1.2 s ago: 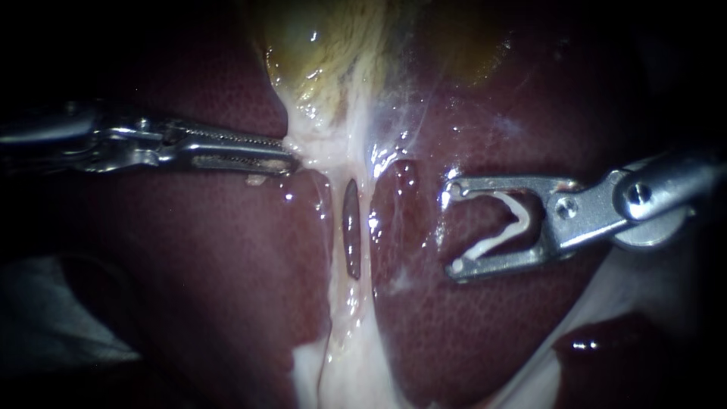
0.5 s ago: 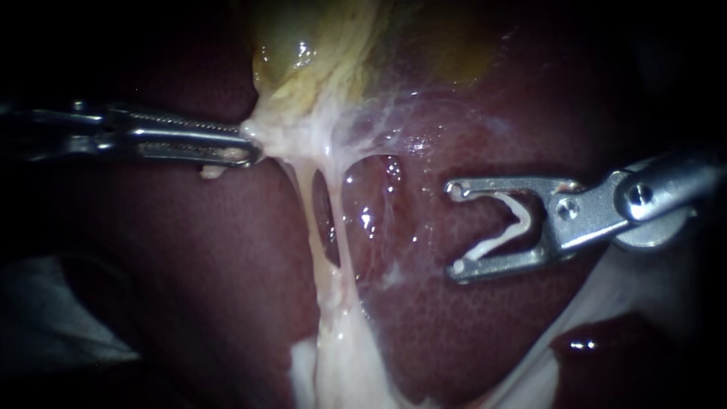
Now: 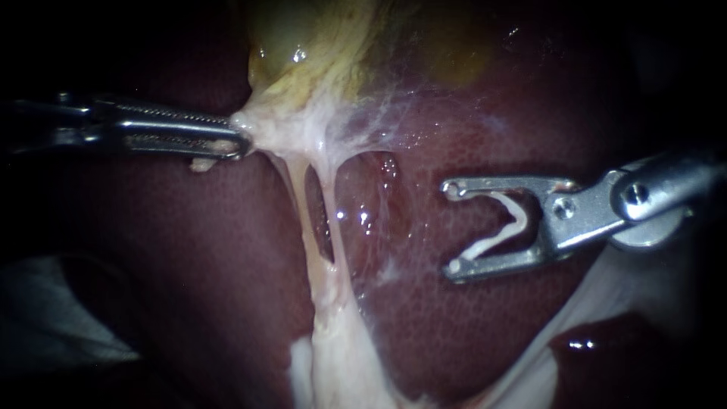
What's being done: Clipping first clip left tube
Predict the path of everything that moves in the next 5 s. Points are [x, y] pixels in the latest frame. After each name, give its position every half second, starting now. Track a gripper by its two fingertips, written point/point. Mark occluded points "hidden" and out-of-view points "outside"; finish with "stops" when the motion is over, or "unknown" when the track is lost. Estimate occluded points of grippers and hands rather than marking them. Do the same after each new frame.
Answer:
white surgical clip: [494, 227] [453, 240] [411, 253] [379, 264] [365, 266] [361, 262] [358, 261] [346, 265] [329, 269] [312, 273] [305, 282]
right gripper: [448, 189]/[448, 272] [410, 203]/[406, 283] [372, 217]/[365, 294] [343, 228]/[334, 302] [331, 232]/[322, 302] [327, 228]/[320, 297] [326, 230]/[319, 295] [313, 236]/[309, 300] [294, 242]/[293, 305] [275, 248]/[277, 310] [264, 260]/[271, 321]

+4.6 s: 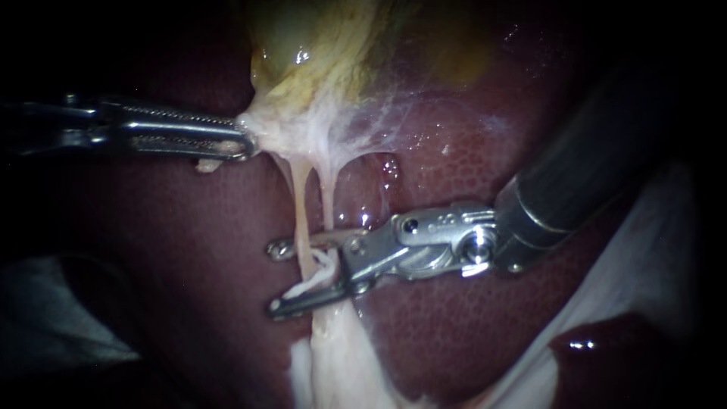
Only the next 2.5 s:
white surgical clip: [308, 274] [304, 284] [299, 309] [293, 305] [288, 301] [284, 298]
right gripper: [270, 250]/[271, 310] [262, 262]/[271, 324] [256, 285]/[269, 348] [251, 289]/[260, 335] [247, 292]/[251, 322] [243, 295]/[244, 311]

